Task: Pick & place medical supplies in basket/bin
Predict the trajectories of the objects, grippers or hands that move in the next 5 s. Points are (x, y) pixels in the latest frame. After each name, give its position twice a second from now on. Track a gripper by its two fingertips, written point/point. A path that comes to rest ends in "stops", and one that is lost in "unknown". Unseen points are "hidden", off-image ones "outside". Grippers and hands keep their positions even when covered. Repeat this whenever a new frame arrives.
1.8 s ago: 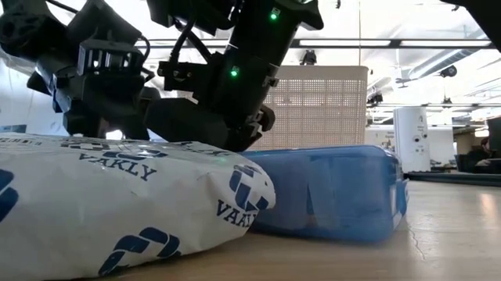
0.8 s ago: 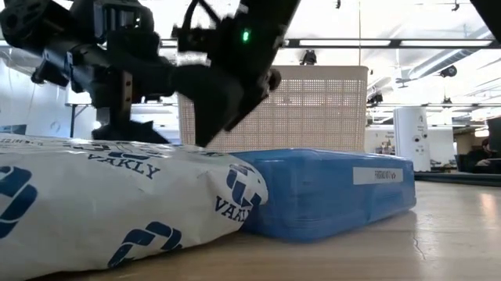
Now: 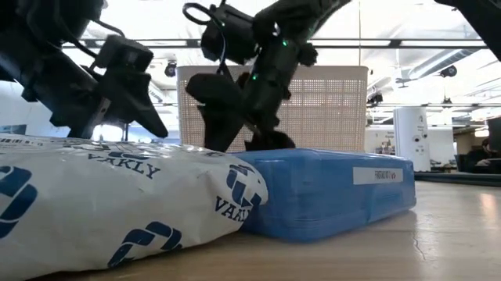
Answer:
robot's left gripper: (133, 177)/(161, 136) (150, 202)/(181, 159) (163, 195)/(193, 152) (169, 186)/(197, 144) (160, 192)/(188, 150) (156, 194)/(184, 152) (156, 193)/(184, 150) (146, 202)/(180, 161) (181, 175)/(209, 132) (183, 172)/(211, 133) (170, 183)/(201, 147)
robot's right gripper: (205, 171)/(236, 185) (197, 180)/(232, 201) (186, 172)/(220, 199) (188, 159)/(218, 189) (184, 118)/(210, 158) (194, 116)/(221, 153) (219, 164)/(255, 197) (212, 163)/(249, 199) (204, 158)/(239, 195) (204, 156)/(237, 194) (212, 165)/(231, 187)

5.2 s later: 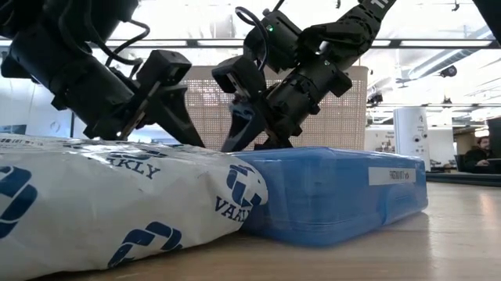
small red, white and blue box: hidden hidden (192, 164) (146, 119) (121, 0) hidden hidden hidden hidden hidden hidden
robot's left gripper: (165, 190)/(197, 155) (171, 186)/(199, 156) (178, 177)/(185, 169) (122, 161)/(123, 159) outside outside (203, 36)/(214, 25) (139, 5)/outside outside (105, 31)/outside (225, 120)/(238, 103)
robot's right gripper: (215, 169)/(228, 183) (218, 172)/(225, 180) (216, 160)/(224, 170) (223, 101)/(231, 113) (243, 20)/(249, 31) outside/(261, 10) (270, 3)/(277, 16) (279, 1)/(283, 20) (349, 88)/(358, 123) (373, 100)/(438, 153) (367, 159)/(426, 208)

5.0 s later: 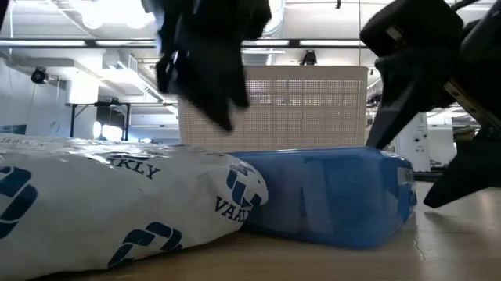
blue plastic first aid kit: (319, 196) (299, 196) (255, 158) (241, 124) (257, 131) (245, 118) (230, 23) (257, 52) hidden hidden hidden
white Vakly plastic package: (110, 202) (108, 201) (88, 201) (72, 203) stops
robot's left gripper: (225, 120)/(238, 103) (198, 174)/(207, 169) (166, 190)/(171, 188) (165, 191)/(169, 187) (173, 186)/(177, 181) (157, 131)/(165, 120) (112, 25)/outside outside outside outside outside
robot's right gripper: (367, 159)/(426, 208) (336, 162)/(385, 214) (284, 112)/(324, 160) (226, 59)/(262, 110) (232, 97)/(271, 142) (243, 112)/(264, 135) outside/(242, 4) (257, 56)/(268, 63) (253, 37)/(277, 48) outside outside/(169, 236)

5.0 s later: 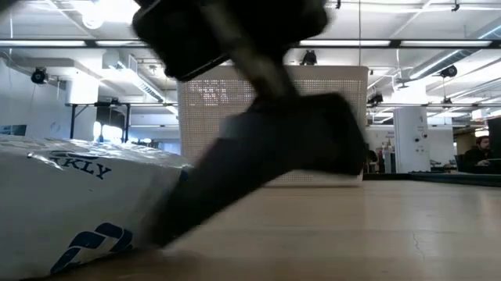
white Vakly plastic package: (72, 203) (39, 195) (35, 156) (43, 134) (189, 17) hidden hidden hidden hidden hidden hidden
robot's left gripper: outside outside outside outside outside outside outside (178, 12)/outside (140, 26)/(139, 4) (130, 41)/(126, 21) (128, 51)/(124, 32)
robot's right gripper: outside/(169, 236) outside/(89, 230) outside/(78, 171) (11, 119)/(69, 160) outside/(200, 15) (278, 36)/(289, 42) (282, 58)/(296, 65) (325, 5)/(328, 19) outside outside/(377, 27) (403, 24)/(384, 54)

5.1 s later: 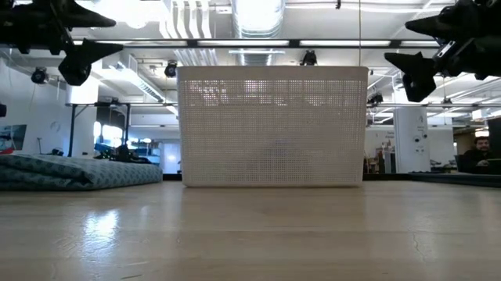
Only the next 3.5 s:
robot's left gripper: (127, 51)/(124, 32) (127, 74)/(126, 57) (126, 93)/(124, 77) (127, 100)/(125, 85) (126, 118)/(125, 105) (123, 132)/(123, 122) (120, 142)/(121, 133) (120, 144)/(120, 136)
robot's right gripper: (403, 27)/(384, 56) (403, 34)/(384, 62) (420, 2)/(396, 33) outside/(397, 28) stops

